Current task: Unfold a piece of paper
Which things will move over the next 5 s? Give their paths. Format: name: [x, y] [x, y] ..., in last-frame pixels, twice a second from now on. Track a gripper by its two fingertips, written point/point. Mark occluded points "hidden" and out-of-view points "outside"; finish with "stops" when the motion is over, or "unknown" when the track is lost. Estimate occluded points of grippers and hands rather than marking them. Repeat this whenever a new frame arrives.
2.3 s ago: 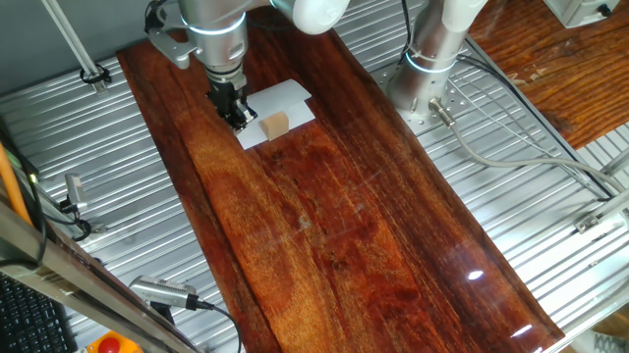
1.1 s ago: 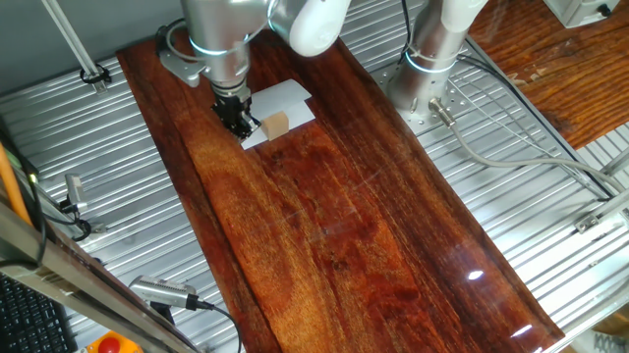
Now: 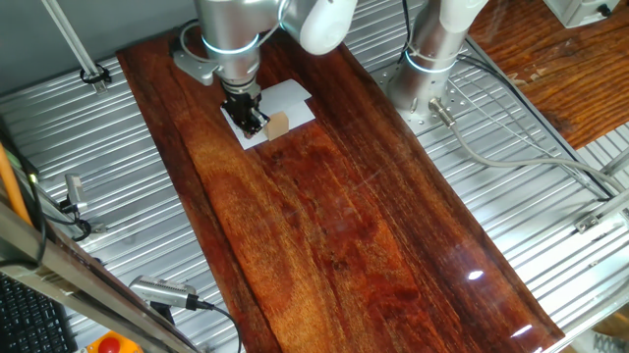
white sheet of paper: [268, 114] [268, 114] [268, 112] [267, 107] [266, 102] [264, 98] [261, 92] stops
gripper: [248, 136]/[248, 136] [250, 138]/[250, 138] [248, 128]/[248, 128] [249, 108]/[249, 108] [248, 107]/[248, 107] [248, 104]/[248, 104] [243, 84]/[243, 84] [243, 78]/[243, 78] stops

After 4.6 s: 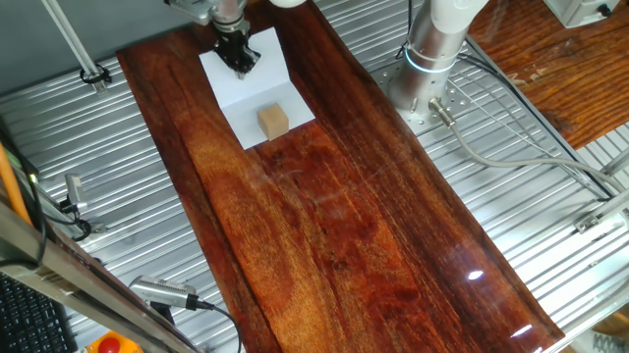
gripper: [241, 77]/[241, 77] [241, 79]/[241, 79] [242, 80]/[242, 80] [241, 79]/[241, 79] [241, 78]/[241, 78] [241, 78]/[241, 78] [241, 78]/[241, 78] [238, 77]/[238, 77] [238, 77]/[238, 77] [235, 79]/[235, 79] [217, 93]/[217, 93]

